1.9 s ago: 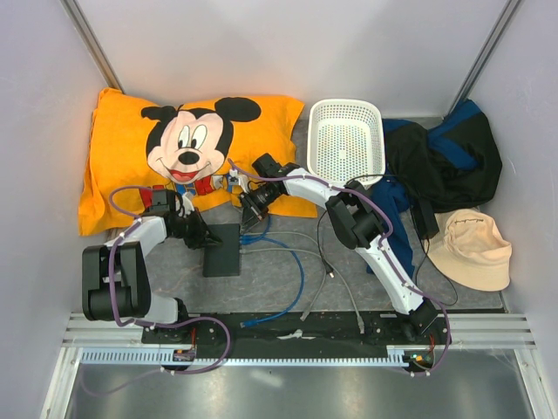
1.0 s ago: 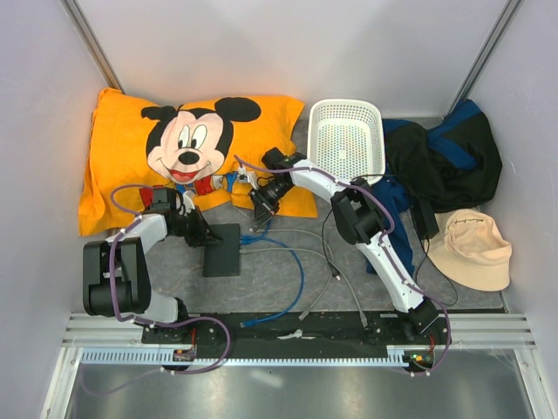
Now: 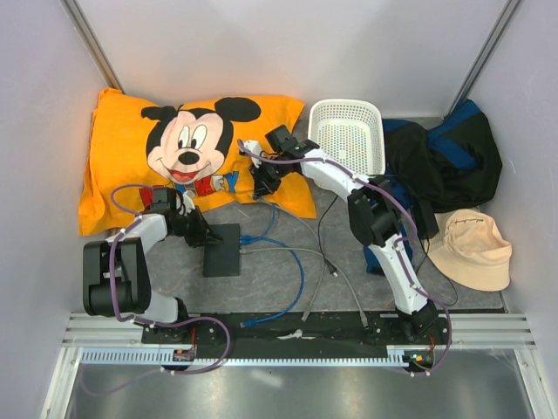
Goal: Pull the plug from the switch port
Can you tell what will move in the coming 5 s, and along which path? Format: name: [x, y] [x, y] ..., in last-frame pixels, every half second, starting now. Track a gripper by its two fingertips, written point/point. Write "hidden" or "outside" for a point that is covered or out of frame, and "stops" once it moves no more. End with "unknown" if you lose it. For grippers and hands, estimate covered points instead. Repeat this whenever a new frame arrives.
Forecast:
gray ethernet cable: [315, 236] [336, 241] [339, 244] [340, 244] [340, 244] [342, 244] [353, 228] [360, 224] [365, 226] stops
blue ethernet cable: [274, 217] [282, 218] [287, 218] stops
robot's right gripper: [256, 196]/[256, 196] [277, 210]/[277, 210] [285, 206]/[291, 196] [324, 221]/[329, 214] [322, 223]/[326, 217] [323, 229]/[327, 224] [326, 215]/[326, 215] [390, 208]/[390, 208] [390, 188]/[405, 180] [288, 207]/[295, 198] [245, 228]/[250, 222]

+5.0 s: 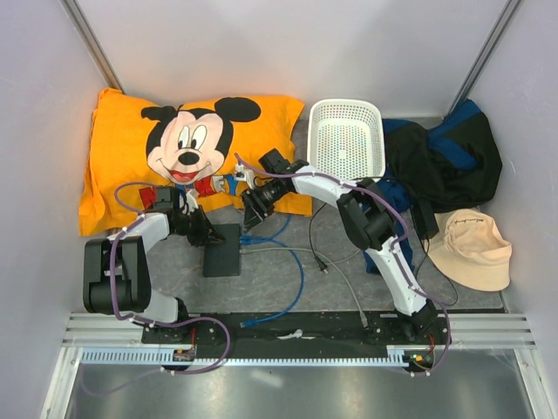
blue ethernet cable: [302, 283] [302, 283] [302, 283] [302, 283] [302, 283] [302, 283] [302, 283] [302, 283] [302, 281] [302, 274] [291, 249]
robot's right gripper: [244, 231]/[249, 226] [240, 234]/[243, 231] [242, 237]/[245, 235] [242, 238]/[244, 237] [242, 238]/[244, 237] [242, 238]/[244, 237] [242, 238]/[243, 237] [244, 236]/[244, 236] [256, 232]/[256, 232] [260, 222]/[260, 222] [253, 190]/[253, 190]

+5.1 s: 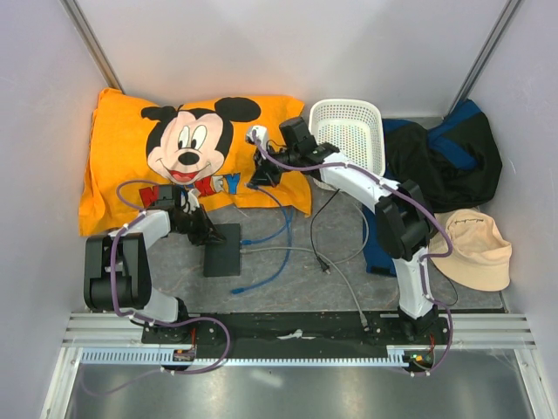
blue ethernet cable: [289, 244] [273, 211] [262, 188] [281, 204] [282, 207] [282, 207] [287, 208] [288, 208] [286, 207] [281, 185] [307, 91]
robot's right gripper: [250, 184]/[250, 184] [235, 146]/[235, 146] [239, 116]/[239, 116] [264, 54]/[264, 54] [262, 180]/[269, 173] [272, 210]/[279, 207] [280, 204]/[286, 202] [285, 211]/[291, 209] [282, 213]/[285, 212] [277, 180]/[277, 180] [330, 106]/[330, 106]

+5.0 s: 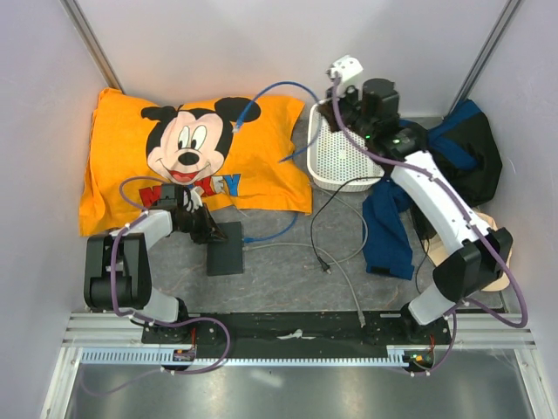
blue ethernet cable: [301, 89] [407, 131] [432, 199] stops
robot's right gripper: [320, 106]/[320, 106] [431, 142]/[431, 142] [438, 205]/[438, 205] [393, 156]/[413, 148] [271, 199]/[277, 190] [250, 226]/[255, 221] [247, 234]/[253, 229] [245, 238]/[251, 234] [240, 240]/[245, 239] stops

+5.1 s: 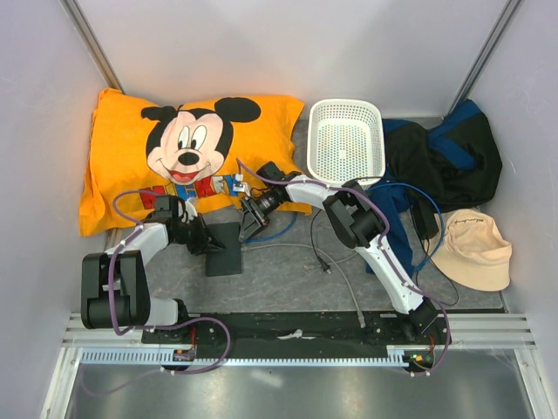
blue ethernet cable: [295, 218] [295, 218] [295, 218] [295, 218] [296, 218] [301, 215] [304, 207] [304, 179] [339, 159] [430, 163] [405, 236]
robot's left gripper: [224, 248]/[224, 248] [225, 248]/[225, 248] [225, 248]/[225, 248] [226, 247]/[226, 247] [228, 246]/[228, 246] [228, 246]/[228, 246] [228, 246]/[228, 246] [224, 243]/[224, 243] [219, 238]/[219, 238] stops
robot's right gripper: [241, 242]/[244, 242] [242, 241]/[244, 242] [243, 241]/[244, 241] [243, 241]/[244, 241] [245, 241]/[246, 241] [258, 242]/[258, 242] [261, 230]/[262, 230] [244, 164]/[244, 164] [278, 107]/[278, 107] [364, 96]/[365, 96] [359, 166]/[359, 166]

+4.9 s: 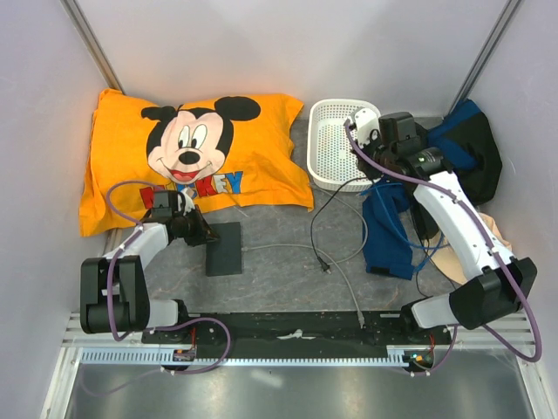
blue ethernet cable: [405, 239] [403, 222] [403, 227] stops
robot's right gripper: [360, 165]/[361, 165] [349, 166]/[350, 166] [337, 166]/[355, 159] [275, 202]/[284, 189] [252, 237]/[259, 230] [247, 246]/[254, 242] [241, 250]/[246, 249] stops

